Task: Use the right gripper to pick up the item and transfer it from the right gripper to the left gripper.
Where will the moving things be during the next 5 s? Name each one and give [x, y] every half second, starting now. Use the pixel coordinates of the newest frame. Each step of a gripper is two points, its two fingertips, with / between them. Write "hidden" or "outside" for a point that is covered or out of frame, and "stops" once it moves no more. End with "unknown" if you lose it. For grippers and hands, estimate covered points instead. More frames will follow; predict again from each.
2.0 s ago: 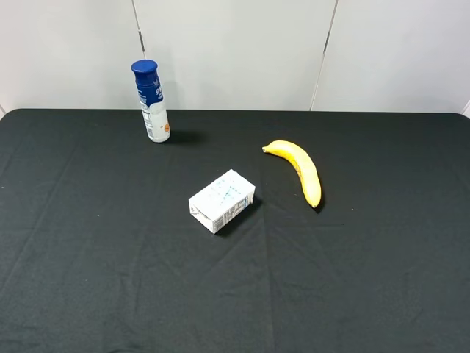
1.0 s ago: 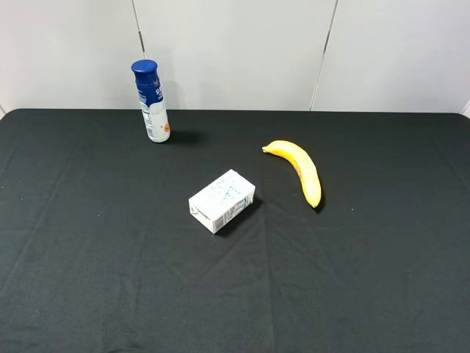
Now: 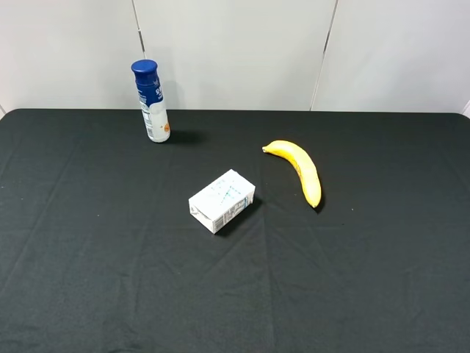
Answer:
yellow banana: [302, 166] [302, 166] [302, 166] [302, 166] [302, 166] [302, 166] [302, 166] [299, 167] [291, 166] [290, 140] [301, 119]
right gripper: outside [436, 156]/[464, 113] [384, 169]/[419, 134] [331, 181]/[374, 155] [303, 193]/[348, 171] [301, 203]/[342, 181] [297, 208]/[336, 188] [299, 208]/[330, 191] [310, 202]/[321, 193] [307, 175]/[320, 167] [321, 157]/[336, 149]

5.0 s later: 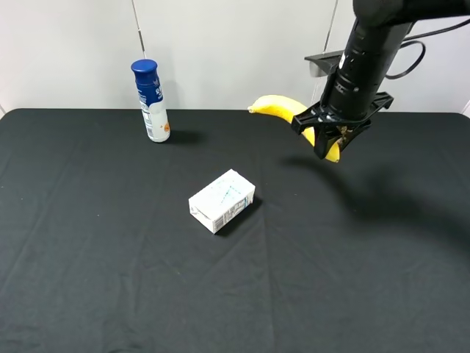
yellow banana: [300, 120] [304, 108] [308, 92] [301, 97] [288, 118] [276, 140] [274, 144] stops
right gripper: [320, 157]/[336, 149] [329, 149]/[346, 140] [337, 136]/[355, 126] [337, 141]/[354, 128] [334, 160]/[347, 144] [331, 178]/[339, 159] [331, 182]/[338, 162] stops
left gripper: outside outside outside outside outside outside outside [102, 213]/[73, 143] [162, 209]/[134, 142] [217, 188]/[193, 136] [240, 181]/[215, 133]

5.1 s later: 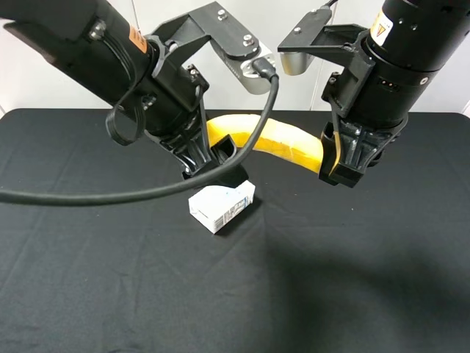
right gripper: [329, 183]/[336, 163] [330, 183]/[337, 163] [330, 186]/[338, 165] [311, 189]/[335, 138] [310, 162]/[341, 108] outside outside outside outside outside outside
left gripper: [243, 180]/[219, 132] [235, 160]/[224, 139] [237, 152]/[227, 134] stops

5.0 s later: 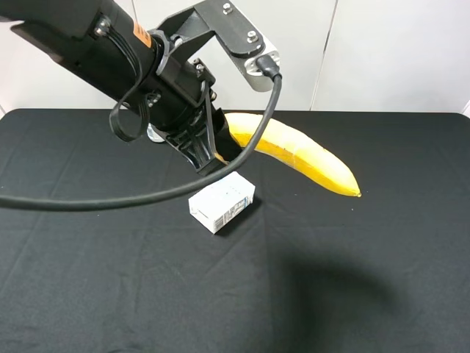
yellow banana: [278, 147] [265, 117] [199, 73] [150, 110] [114, 134] [96, 161] [90, 160] [97, 183] [92, 201] stops
left gripper: [239, 154]/[228, 135] [226, 128]/[218, 109] [175, 83]/[167, 67] [128, 123]/[122, 107] [94, 151]/[88, 134] [81, 181]/[72, 164] [76, 180]/[67, 164] [88, 199]/[79, 183] [95, 207]/[77, 183] [89, 221]/[66, 188] [50, 175]/[31, 141]

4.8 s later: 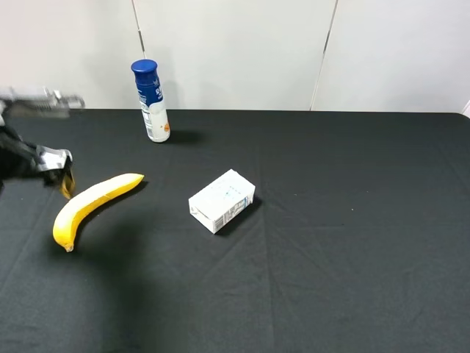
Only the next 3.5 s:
left gripper: [70, 196]/[44, 158] [7, 133]/[2, 105] outside outside outside outside outside outside

